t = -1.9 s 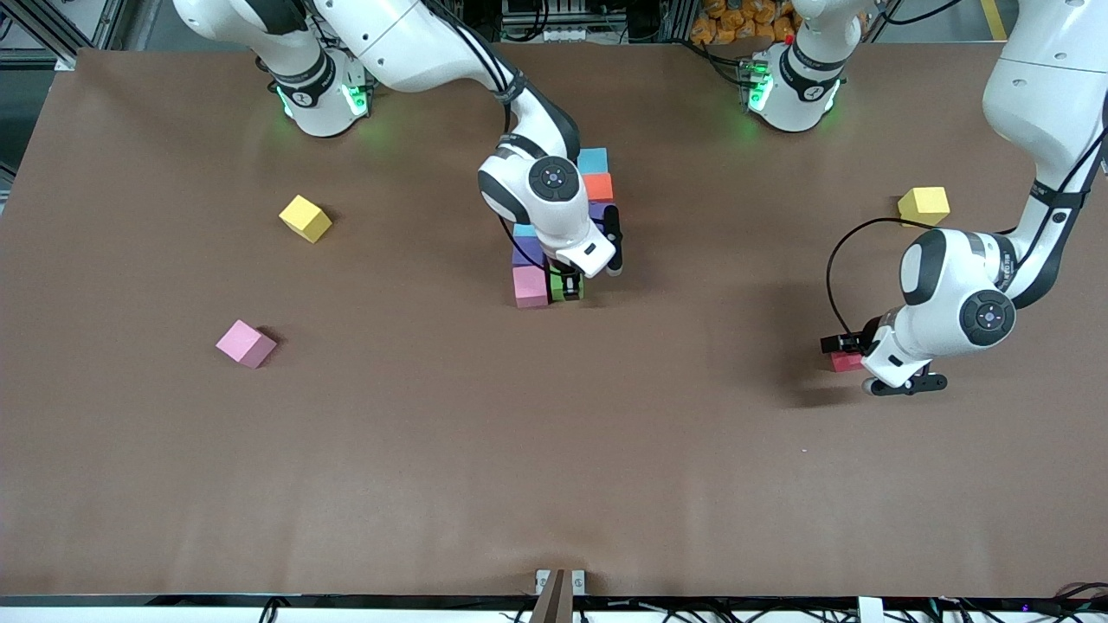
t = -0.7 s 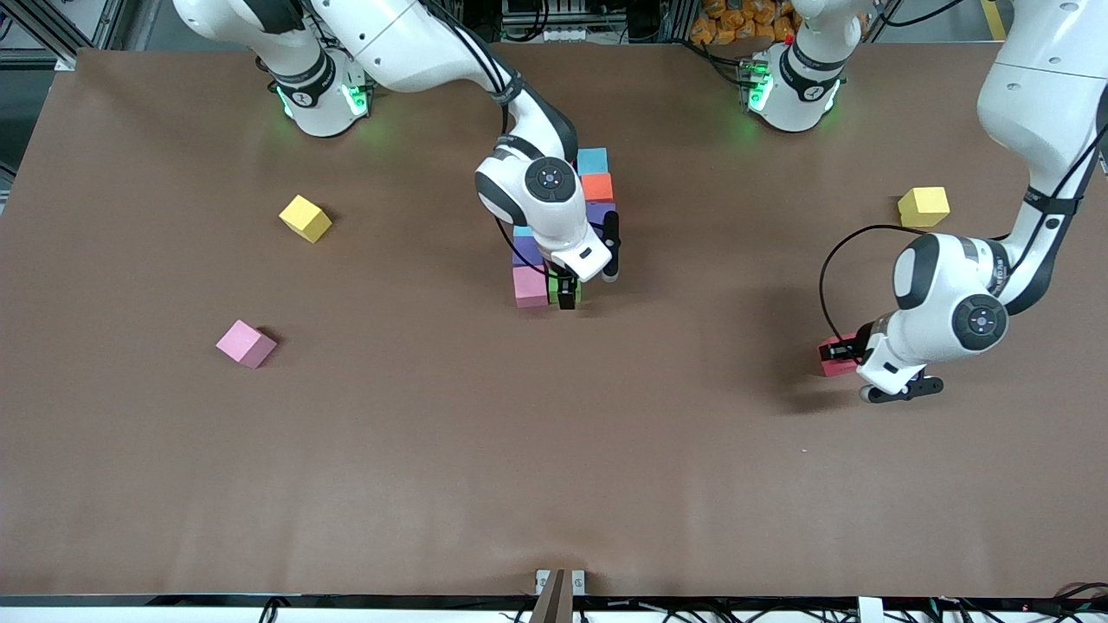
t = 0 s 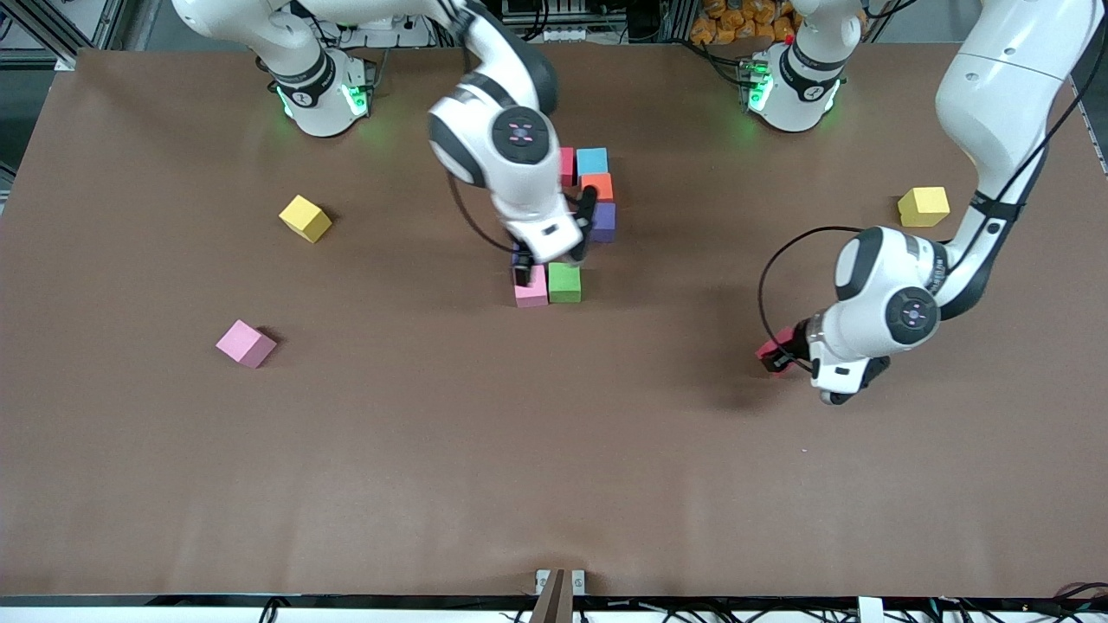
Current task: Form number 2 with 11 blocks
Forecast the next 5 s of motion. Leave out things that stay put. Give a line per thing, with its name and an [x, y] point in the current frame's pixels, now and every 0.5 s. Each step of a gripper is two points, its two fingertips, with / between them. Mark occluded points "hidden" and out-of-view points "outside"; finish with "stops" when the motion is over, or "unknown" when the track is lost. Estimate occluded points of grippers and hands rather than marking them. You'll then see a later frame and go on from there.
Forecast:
red block: [777, 351] [682, 319] [621, 291] [619, 287] [615, 284] [610, 282] [608, 282] [606, 282] stops
robot's left gripper: [768, 359]/[790, 342] [673, 333]/[687, 308] [613, 306]/[618, 278] [616, 300]/[615, 272] [611, 297]/[608, 269] [607, 296]/[604, 269] [606, 297]/[605, 269] [605, 300]/[605, 272] [601, 301]/[601, 274] stops
robot's right gripper: [525, 279]/[537, 234] [348, 297]/[395, 258] [98, 303]/[165, 292] [8, 256]/[80, 259] [8, 221]/[76, 236] outside/[63, 221] stops

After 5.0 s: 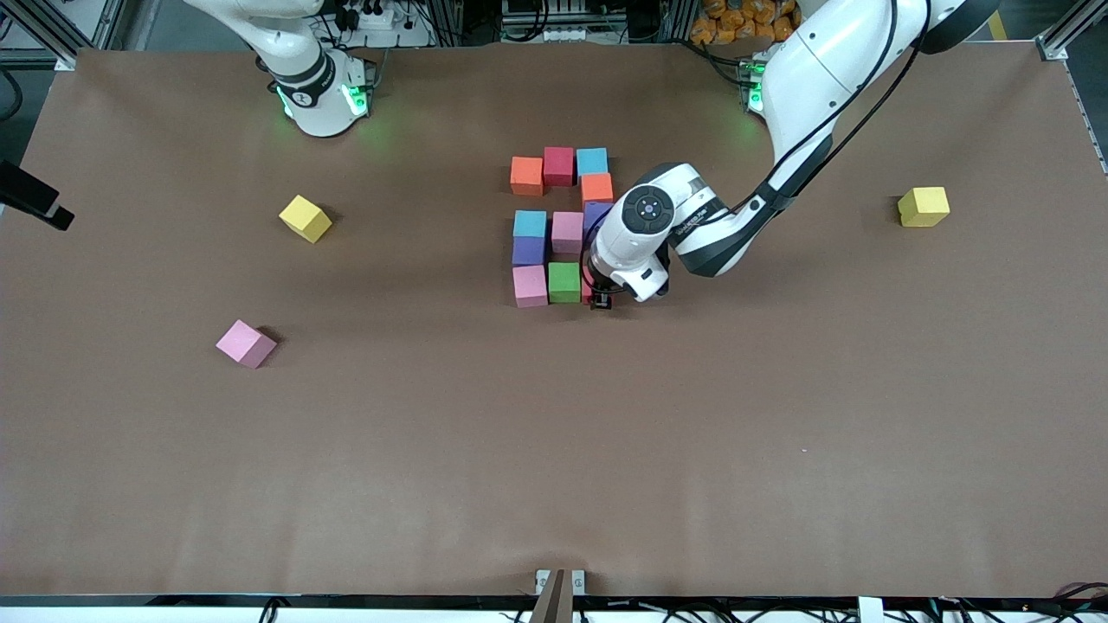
robot's left gripper: [593, 300]/[593, 273] [593, 301]/[593, 273] [592, 302]/[592, 275] [588, 300]/[588, 273] [588, 305]/[589, 268] [588, 309]/[588, 267] [583, 305]/[584, 262] [576, 306]/[580, 261] [580, 321]/[599, 275] [637, 342]/[671, 300] [718, 333]/[767, 298]

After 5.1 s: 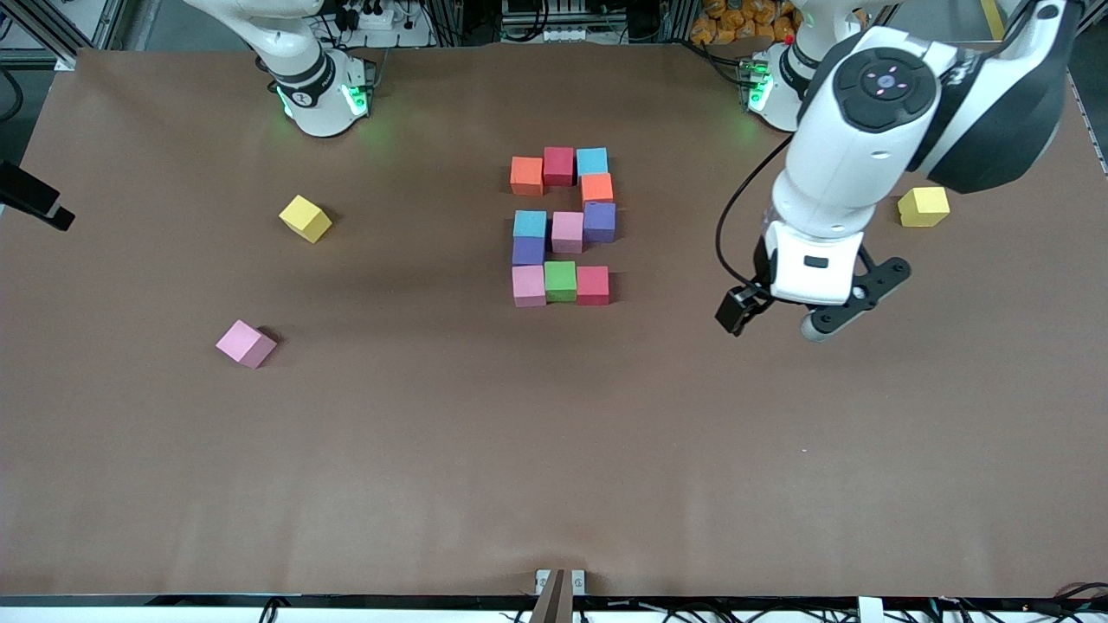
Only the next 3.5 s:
robot's left gripper: [732, 330]/[783, 296] [804, 334]/[861, 304] [845, 327]/[906, 303] [876, 306]/[942, 285] [917, 270]/[985, 255] [913, 231]/[984, 225] [912, 223]/[985, 222] [909, 221]/[982, 221]
robot's right gripper: outside/[69, 224] outside/[69, 224] outside/[69, 224] outside/[69, 224] [5, 210]/[73, 225] [15, 215]/[82, 229] [21, 216]/[88, 228] [36, 218]/[103, 228]

